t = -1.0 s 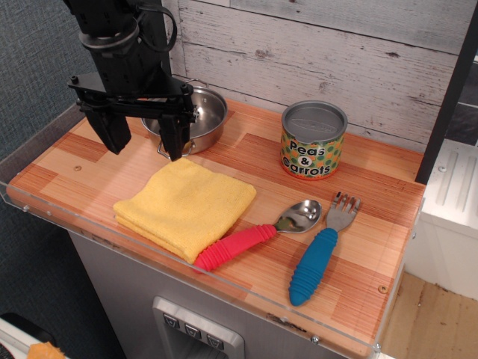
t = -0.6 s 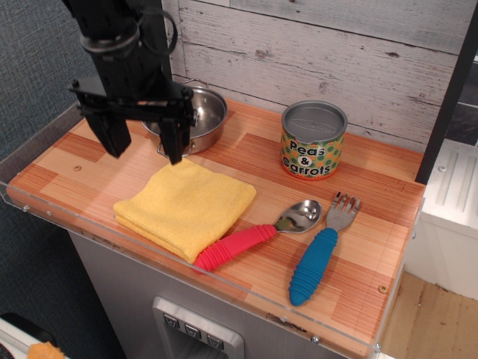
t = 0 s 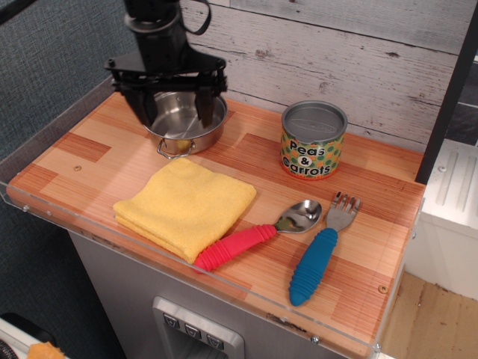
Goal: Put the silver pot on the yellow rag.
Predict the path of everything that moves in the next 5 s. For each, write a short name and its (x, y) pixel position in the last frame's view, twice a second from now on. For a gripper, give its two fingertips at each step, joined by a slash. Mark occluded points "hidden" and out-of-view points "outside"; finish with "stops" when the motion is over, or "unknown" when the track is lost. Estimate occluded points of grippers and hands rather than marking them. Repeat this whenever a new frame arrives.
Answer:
silver pot: (184, 120) (184, 120) (184, 120) (184, 120) (176, 120) (171, 111) (168, 103) (160, 123) (155, 148) (173, 167) (173, 184)
black robot gripper: (149, 124)/(207, 126) (173, 121)/(227, 121) (198, 117)/(246, 116) (201, 126)/(240, 126) (209, 127)/(225, 130) (204, 113)/(218, 116) (203, 104)/(218, 107) (198, 133)/(212, 137) (193, 165)/(207, 171) (210, 188)/(224, 193) (208, 206)/(223, 212)

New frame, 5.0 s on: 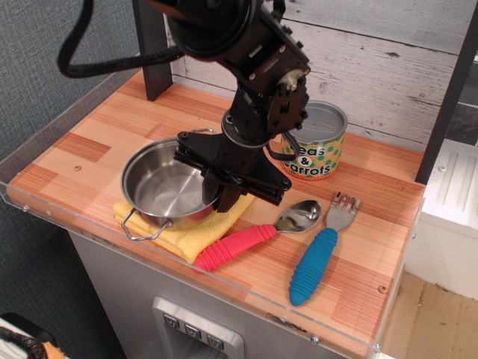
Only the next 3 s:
silver pot: (173, 184) (175, 189) (177, 194) stops
black robot gripper: (208, 206)/(223, 212) (199, 202)/(227, 215) (189, 199)/(232, 218) (172, 160)/(232, 177) (128, 123)/(192, 123) (94, 110)/(155, 110) (76, 94)/(132, 97)

